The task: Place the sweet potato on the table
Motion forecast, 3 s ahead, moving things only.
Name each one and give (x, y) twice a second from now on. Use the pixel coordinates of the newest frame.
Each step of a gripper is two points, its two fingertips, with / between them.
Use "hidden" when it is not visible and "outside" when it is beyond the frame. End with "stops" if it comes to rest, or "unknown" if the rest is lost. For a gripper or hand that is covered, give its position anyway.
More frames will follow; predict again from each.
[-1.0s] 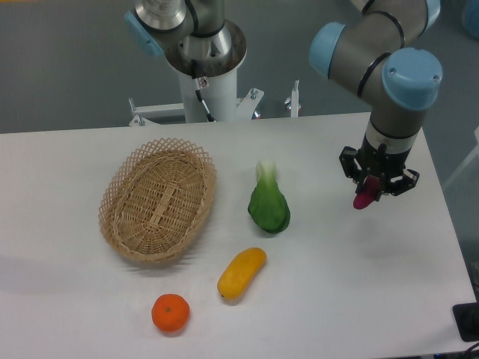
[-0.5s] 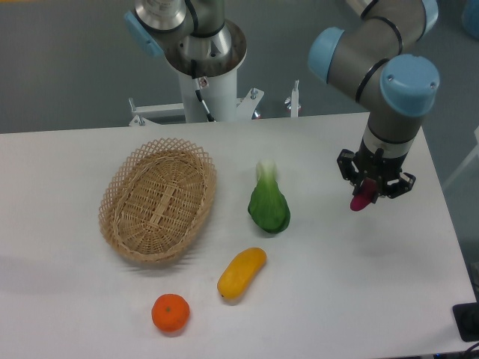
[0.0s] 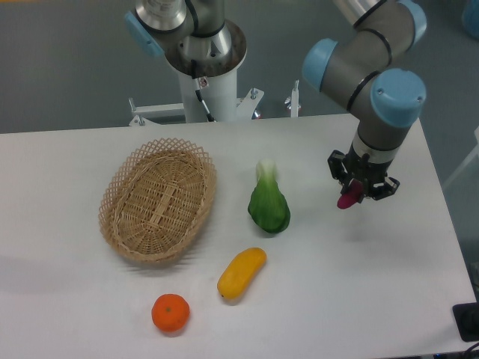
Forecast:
purple sweet potato: (352, 194) (328, 179) (303, 173) (296, 174) stops
gripper: (356, 197)/(349, 194) (330, 183)/(325, 179) (300, 173)/(292, 166) (309, 180)/(283, 155) (332, 183)/(302, 159) (369, 193)/(335, 169) (395, 209)/(356, 187)

